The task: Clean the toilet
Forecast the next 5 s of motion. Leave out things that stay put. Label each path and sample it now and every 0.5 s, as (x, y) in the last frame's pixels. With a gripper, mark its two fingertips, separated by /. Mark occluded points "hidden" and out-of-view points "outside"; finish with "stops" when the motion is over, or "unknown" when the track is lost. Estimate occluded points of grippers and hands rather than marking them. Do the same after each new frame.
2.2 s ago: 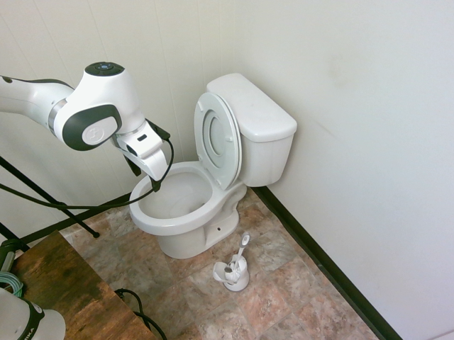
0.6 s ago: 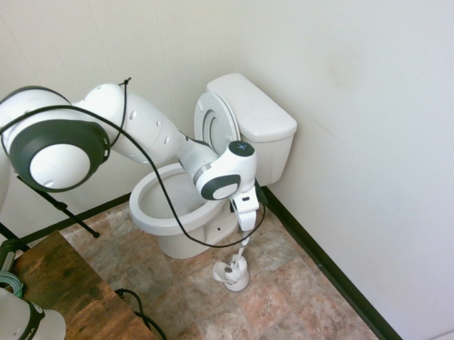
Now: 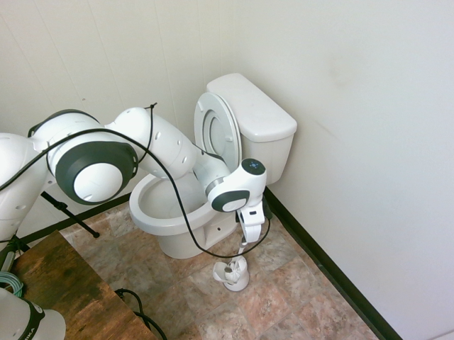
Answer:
white toilet brush: (237, 259) (237, 259) (237, 259) (237, 259) (237, 259) (237, 259) (237, 261) (234, 263) (231, 262) (227, 251) (207, 220)
robot gripper: (238, 222)/(245, 244) (239, 226)/(246, 247) (243, 228)/(250, 248) (242, 232)/(248, 251) (242, 233)/(247, 248) (243, 237)/(246, 244) (241, 244)/(243, 249) (235, 248)/(236, 253) (228, 249)/(229, 254) (220, 236)/(222, 240) (194, 191)/(196, 195)

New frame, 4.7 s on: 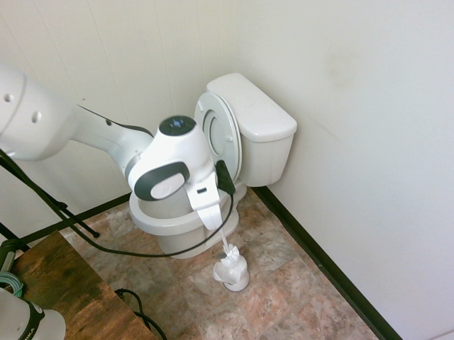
white toilet brush: (225, 239) (192, 204) (166, 188) (172, 183) (177, 177) (182, 172) (183, 175) (179, 176) (172, 185) (177, 194) (186, 191)
robot gripper: (216, 219)/(218, 223) (175, 170)/(177, 173) (145, 154)/(147, 158) (154, 150)/(156, 153) (163, 145)/(165, 148) (172, 140)/(174, 143) (175, 144)/(177, 146) (169, 144)/(171, 147) (161, 152)/(163, 155) (171, 160)/(173, 163) (185, 157)/(187, 160)

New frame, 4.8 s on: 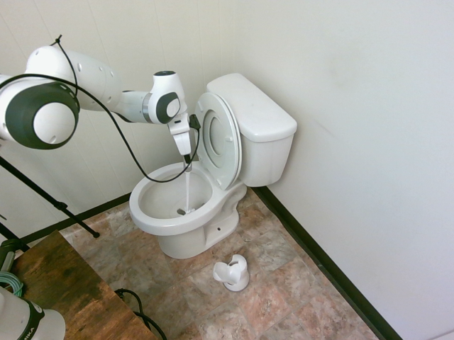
white toilet brush: (187, 195) (185, 185) (183, 176) (183, 168) (192, 167) (201, 165) (211, 203) (217, 225) (221, 237) (225, 249) (227, 254)
robot gripper: (187, 161)/(188, 164) (183, 151)/(184, 154) (179, 141)/(181, 145) (178, 132)/(180, 135) (186, 124)/(188, 127) (194, 116)/(196, 120) (208, 165)/(210, 169) (215, 194)/(217, 199) (220, 211)/(222, 216) (225, 228)/(226, 233) (229, 232)/(230, 237)

